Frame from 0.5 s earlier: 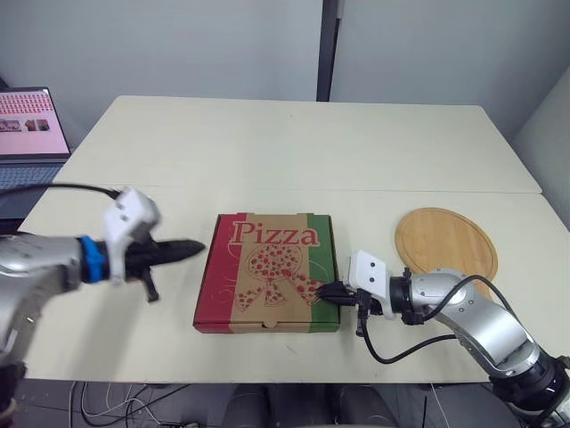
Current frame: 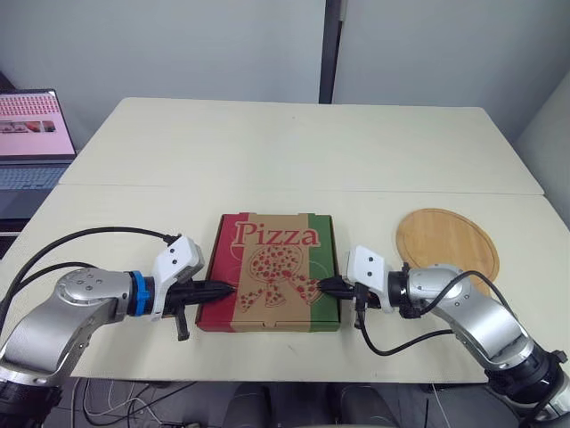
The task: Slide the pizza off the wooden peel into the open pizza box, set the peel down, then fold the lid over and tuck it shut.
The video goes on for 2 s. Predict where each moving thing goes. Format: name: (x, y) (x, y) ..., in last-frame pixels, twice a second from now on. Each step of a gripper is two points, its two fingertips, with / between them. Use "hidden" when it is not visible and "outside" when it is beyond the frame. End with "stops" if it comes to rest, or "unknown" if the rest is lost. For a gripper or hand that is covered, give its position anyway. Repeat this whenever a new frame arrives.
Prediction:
cardboard pizza box: (271, 273) (271, 273) (273, 272) (284, 270) (284, 270)
left gripper: (235, 287)/(233, 291) (186, 240)/(184, 243) (210, 271)/(209, 274) (212, 267)/(210, 270) (159, 271)/(158, 275)
right gripper: (317, 284)/(319, 287) (335, 245)/(337, 249) (346, 261)/(347, 264) (357, 258)/(358, 262) (397, 250)/(399, 252)

